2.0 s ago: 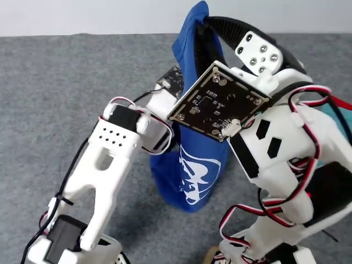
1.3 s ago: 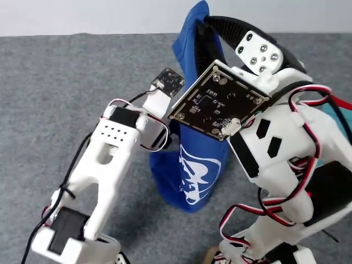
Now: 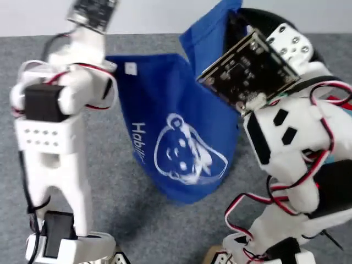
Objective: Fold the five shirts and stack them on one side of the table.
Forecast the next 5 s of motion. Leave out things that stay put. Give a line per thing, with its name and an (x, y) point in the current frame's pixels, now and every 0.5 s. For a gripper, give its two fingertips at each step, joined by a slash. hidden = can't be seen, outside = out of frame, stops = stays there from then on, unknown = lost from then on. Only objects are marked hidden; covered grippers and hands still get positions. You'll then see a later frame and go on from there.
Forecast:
blue T-shirt: (184, 110) (182, 89) (183, 84) (198, 131) (200, 162) (191, 147) (172, 118) (165, 99) (164, 101) (172, 126) (171, 138)
left gripper: (108, 59)/(106, 57) (66, 47)/(64, 45) (4, 45)/(1, 43) (1, 82)/(0, 80) (4, 118)/(1, 117) (18, 99)/(14, 98) (41, 69)/(37, 67) (63, 41)/(59, 39) (70, 39)/(67, 37) (84, 107)/(82, 105) (85, 129)/(82, 127)
right gripper: (231, 12)/(238, 10) outside outside outside (347, 69)/(351, 67) (307, 40)/(313, 38) (245, 8)/(250, 7) (228, 2)/(233, 1) (224, 8)/(229, 5) (234, 50)/(238, 48) (236, 92)/(239, 90)

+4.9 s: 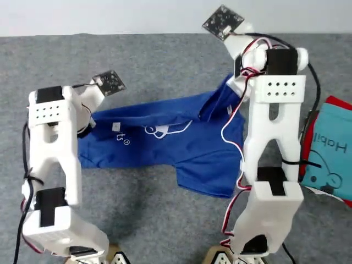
left gripper: (85, 127)/(82, 124) (86, 137)/(83, 136) (83, 135)/(79, 131) (81, 132)/(76, 127) (63, 124)/(56, 118) (36, 121)/(28, 115) (21, 123)/(12, 118) (16, 127)/(8, 121) (12, 130)/(4, 125) stops
right gripper: (237, 84)/(240, 82) (234, 122)/(238, 120) (235, 135)/(238, 133) (235, 147)/(238, 146) (233, 148)/(239, 145) (223, 166)/(230, 162) (215, 179)/(222, 176) (212, 181)/(219, 178) (210, 183)/(217, 180) (227, 194)/(237, 190) (211, 174)/(218, 172)

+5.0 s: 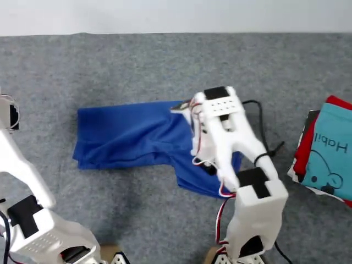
left gripper: (12, 130)/(4, 125) (27, 128)/(19, 123) (54, 123)/(45, 118) (91, 120)/(83, 116) (86, 113)/(78, 109) (108, 120)/(100, 116) (139, 132)/(132, 127) (174, 153)/(166, 146) (206, 179)/(197, 173) (204, 184)/(200, 180) (207, 168)/(205, 165)
right gripper: (211, 174)/(218, 172) (213, 168)/(220, 165) (215, 148)/(222, 145) (211, 140)/(217, 138) (214, 143)/(219, 140) (227, 138)/(233, 136) (243, 132)/(249, 129) (282, 138)/(289, 135) (341, 157)/(348, 155) outside outside

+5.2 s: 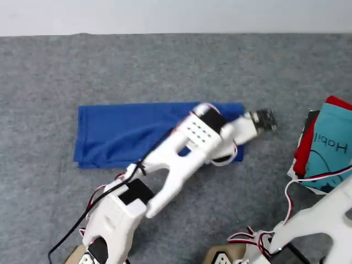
left gripper: (209, 156)/(207, 153) (199, 127)/(196, 124) (186, 127)/(182, 123) (175, 127)/(168, 121) (169, 118)/(162, 113) (157, 113)/(148, 109) (144, 108)/(134, 105) (132, 103)/(120, 101) (102, 150)/(87, 147) (97, 157)/(85, 154) (98, 147)/(87, 143)
right gripper: outside outside outside (341, 182)/(348, 183) (341, 182)/(348, 183) (341, 182)/(348, 183) (341, 182)/(348, 183) (341, 182)/(348, 183) (336, 179)/(343, 180) (335, 178)/(342, 179) (297, 164)/(303, 164)

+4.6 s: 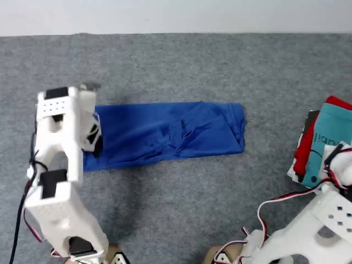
blue T-shirt: (158, 133) (158, 133) (158, 133) (159, 133) (159, 133) (159, 134) (159, 134) (159, 134) (161, 133) (147, 132) (136, 131)
left gripper: (97, 157)/(86, 153) (98, 144)/(88, 141) (100, 131)/(90, 129) (98, 119)/(88, 117) (92, 108)/(82, 107) (91, 115)/(78, 113) (96, 140)/(76, 136) (96, 145)/(80, 143) (95, 144)/(88, 143) (77, 138)/(74, 137) (74, 128)/(71, 128)
right gripper: (335, 178)/(342, 179) (288, 160)/(294, 161) (240, 142)/(246, 142) (213, 132)/(219, 131) (216, 133)/(222, 132) (215, 128)/(220, 127) (224, 120)/(230, 119) (248, 121)/(254, 122) (254, 122)/(260, 123) (262, 120)/(268, 121) (275, 120)/(281, 122)

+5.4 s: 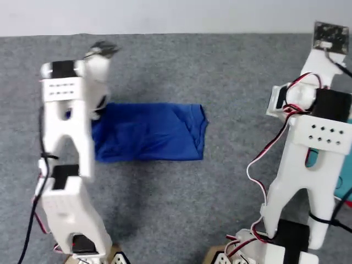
blue T-shirt: (142, 131) (158, 131) (165, 131) (165, 132) (164, 133) (164, 133) (164, 133) (163, 134) (163, 135) stops
left gripper: (98, 119)/(95, 118) (158, 120)/(155, 119) (184, 123)/(179, 120) (174, 118)/(166, 114) (162, 116)/(152, 111) (166, 134)/(157, 130) (154, 146)/(146, 144) (135, 157)/(127, 156) (105, 166)/(96, 165) (75, 174)/(65, 174) (57, 179)/(47, 179)
right gripper: (287, 124)/(293, 125) (297, 128)/(303, 131) (301, 131)/(307, 133) (301, 132)/(307, 134) (301, 132)/(307, 134) (301, 132)/(307, 134) (301, 132)/(307, 134) (288, 132)/(295, 133) (257, 131)/(264, 132) (226, 131)/(234, 130) (208, 131)/(216, 129)

